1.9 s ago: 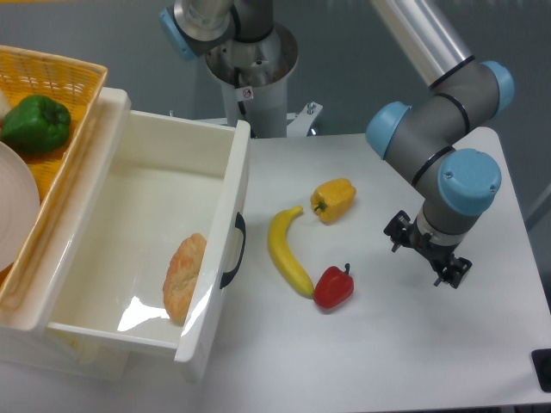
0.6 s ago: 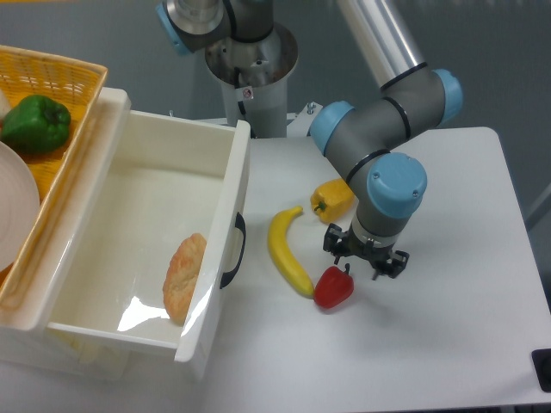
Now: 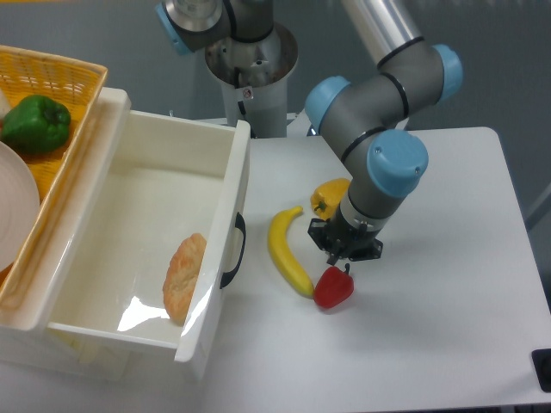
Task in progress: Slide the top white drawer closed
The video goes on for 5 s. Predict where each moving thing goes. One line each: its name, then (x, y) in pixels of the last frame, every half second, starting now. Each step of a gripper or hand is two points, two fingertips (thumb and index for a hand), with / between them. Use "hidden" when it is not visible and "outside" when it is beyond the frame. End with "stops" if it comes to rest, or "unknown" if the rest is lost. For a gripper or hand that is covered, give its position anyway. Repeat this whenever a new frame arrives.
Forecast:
top white drawer: (155, 237) (155, 237) (155, 237) (155, 237) (153, 235) (150, 232) (139, 229) (125, 226) (104, 224) (85, 222) (66, 220)
bread loaf: (184, 278) (184, 278) (184, 278) (184, 278) (182, 276) (180, 273) (169, 271) (156, 268) (135, 266) (112, 264) hidden
gripper: (330, 260)/(330, 260) (305, 257)/(305, 257) (283, 259)/(283, 259) (266, 255)/(266, 255) (249, 252)/(249, 252) (238, 247)/(238, 247) (224, 241)/(224, 241) (211, 240)/(211, 240) (192, 237)/(192, 237) (168, 234)/(168, 234) (146, 230)/(146, 230)

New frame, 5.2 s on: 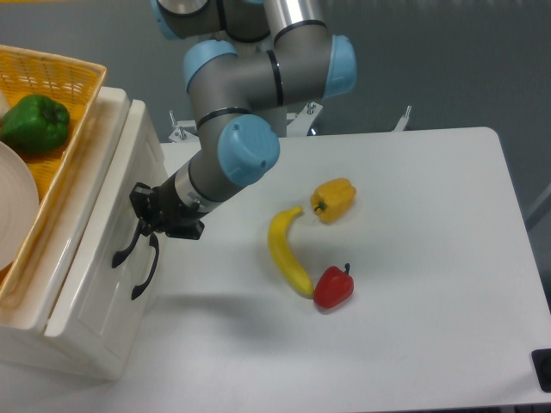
top white drawer: (60, 219) (52, 219) (48, 219) (48, 219) (48, 219) (47, 219) (39, 216) (39, 217) (40, 217) (40, 217) (57, 224)
white drawer cabinet: (60, 245) (54, 245) (52, 245) (52, 245) (52, 245) (52, 245) (44, 242) (43, 242) (43, 242) (43, 242) (55, 247)
yellow wicker basket: (36, 155) (30, 154) (27, 154) (27, 154) (27, 154) (27, 154) (18, 150) (17, 150) (17, 150) (17, 150) (30, 156)
green bell pepper: (36, 125) (30, 124) (27, 124) (27, 124) (27, 124) (27, 124) (17, 121) (15, 120) (15, 120) (15, 120) (30, 126)
human hand: outside outside outside outside outside outside outside outside outside (102, 251)/(131, 231) (121, 257)/(145, 233)
gripper: (139, 230)/(139, 230) (128, 231)/(128, 231) (139, 234)/(137, 233) (164, 245)/(158, 242) (129, 232)/(126, 230) (108, 223)/(105, 221) (91, 217)/(88, 216) (144, 231)/(138, 228) (310, 238)/(288, 233) (420, 243)/(378, 232) (461, 232)/(412, 214)

